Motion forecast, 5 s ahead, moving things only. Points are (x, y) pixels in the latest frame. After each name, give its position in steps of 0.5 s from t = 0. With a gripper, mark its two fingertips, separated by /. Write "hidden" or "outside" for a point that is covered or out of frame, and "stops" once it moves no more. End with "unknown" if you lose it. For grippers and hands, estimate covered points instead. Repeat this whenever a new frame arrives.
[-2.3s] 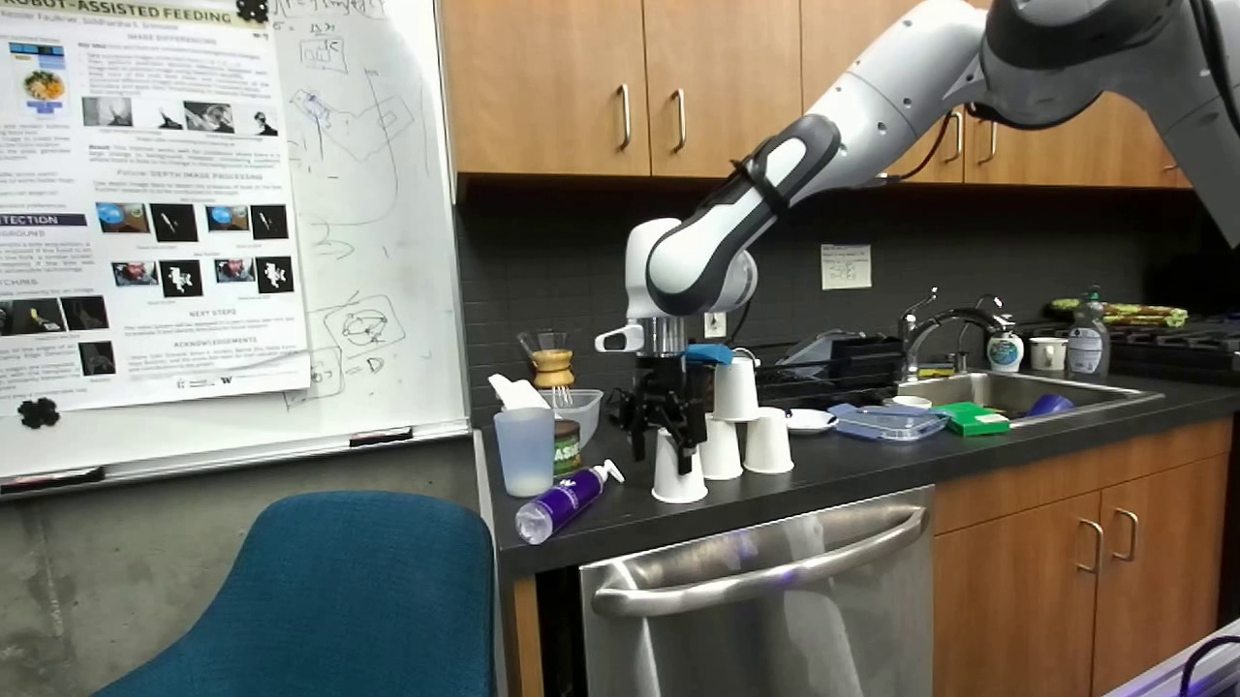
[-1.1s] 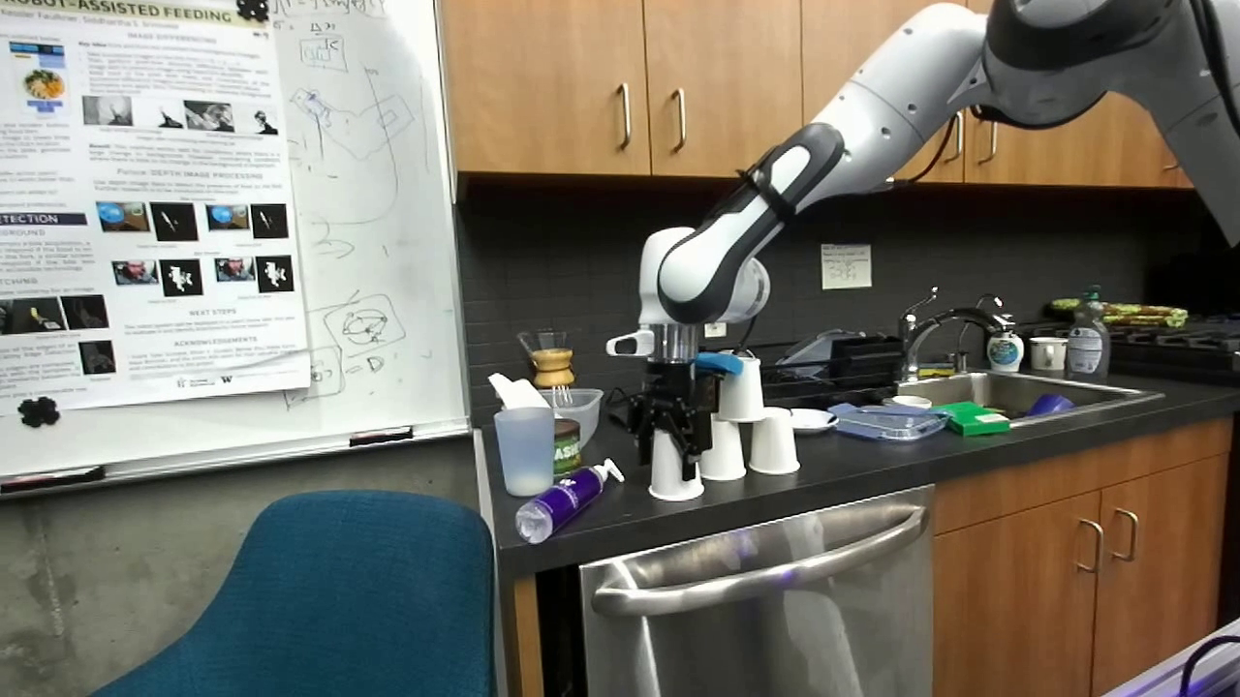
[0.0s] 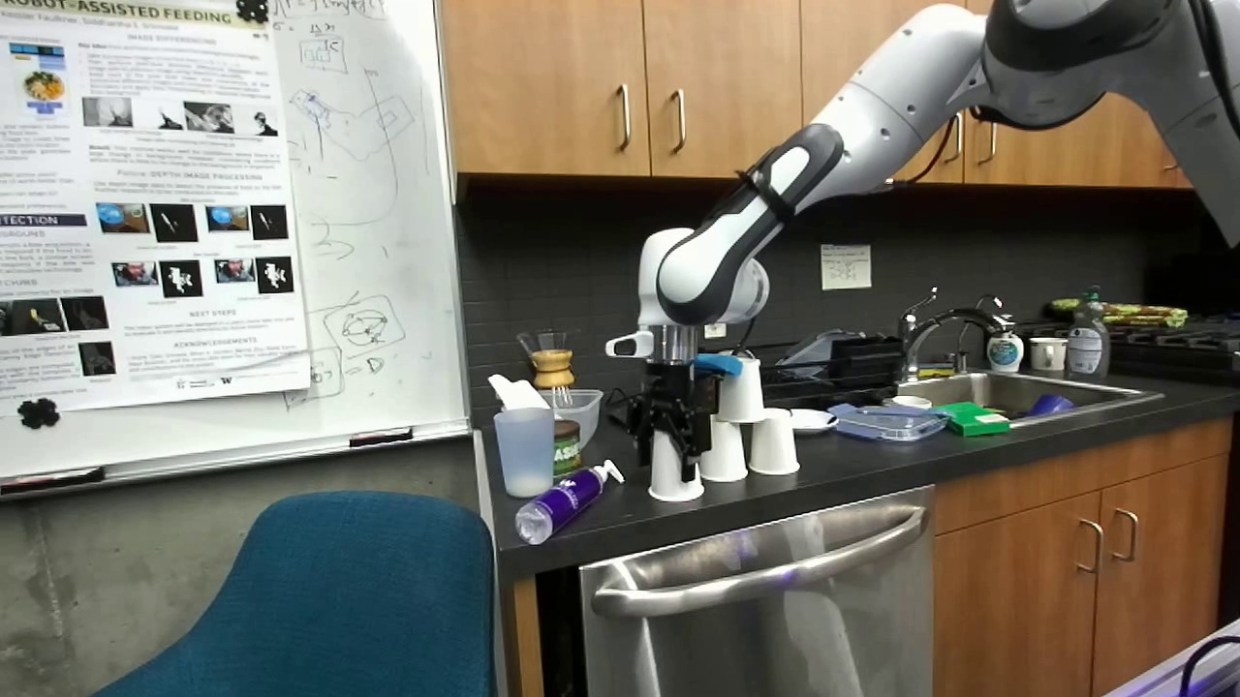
white paper cup: (674, 463) (673, 462) (670, 461) (669, 461) (672, 462) (681, 445) (692, 418) (698, 442) (697, 458) (687, 449) (680, 438)
gripper: (646, 467)/(687, 481) (646, 467)/(687, 481) (646, 465)/(677, 477) (645, 464)/(673, 475) (649, 462)/(677, 475) (657, 445)/(686, 459) (667, 418)/(697, 432) (675, 443)/(707, 455) (670, 462)/(703, 475) (659, 448)/(691, 462) (652, 439)/(686, 454)

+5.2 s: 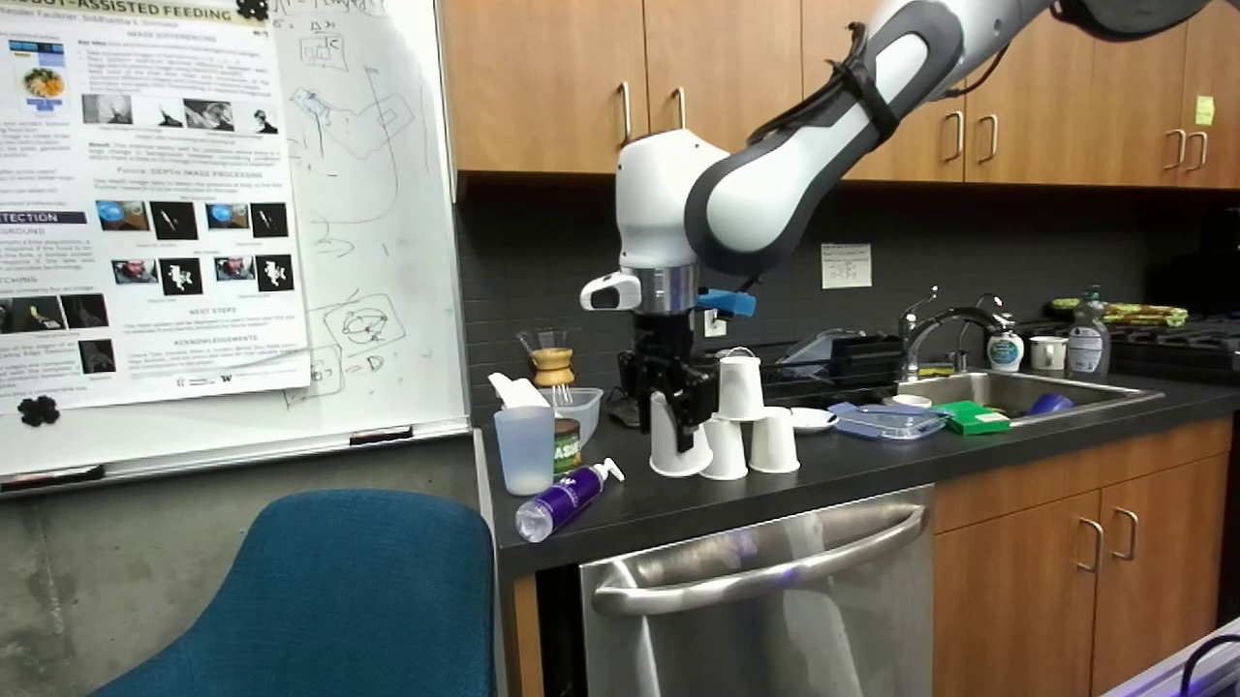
white paper cup: (678, 434) (689, 407) (717, 385) (733, 365) (749, 344) (763, 337) (772, 315) (772, 302) (768, 294) (764, 287) (766, 273)
gripper: (649, 434)/(683, 451) (659, 409)/(694, 425) (688, 389)/(725, 403) (704, 372)/(741, 385) (718, 348)/(755, 362) (732, 341)/(771, 355) (742, 328)/(781, 339) (746, 295)/(784, 302) (745, 294)/(781, 301) (736, 295)/(770, 299) (747, 280)/(782, 282)

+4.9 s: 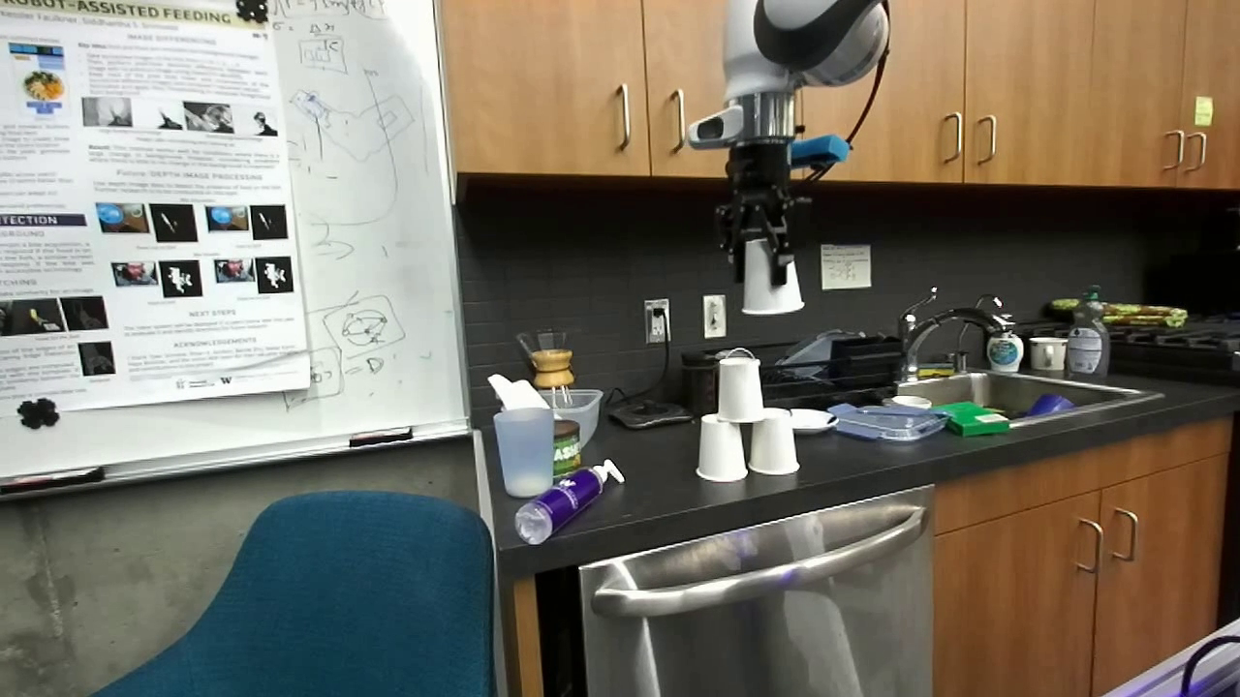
white paper cup: (769, 277) (757, 264) (742, 264) (732, 276) (734, 278) (733, 280) (732, 282) (730, 288) (730, 295) (732, 299) (730, 305)
gripper: (743, 286)/(777, 288) (742, 265)/(773, 266) (714, 273)/(744, 273) (709, 284)/(739, 284) (711, 285)/(741, 285) (709, 288)/(739, 287) (709, 290)/(739, 289) (707, 296)/(737, 295) (707, 303)/(738, 303) stops

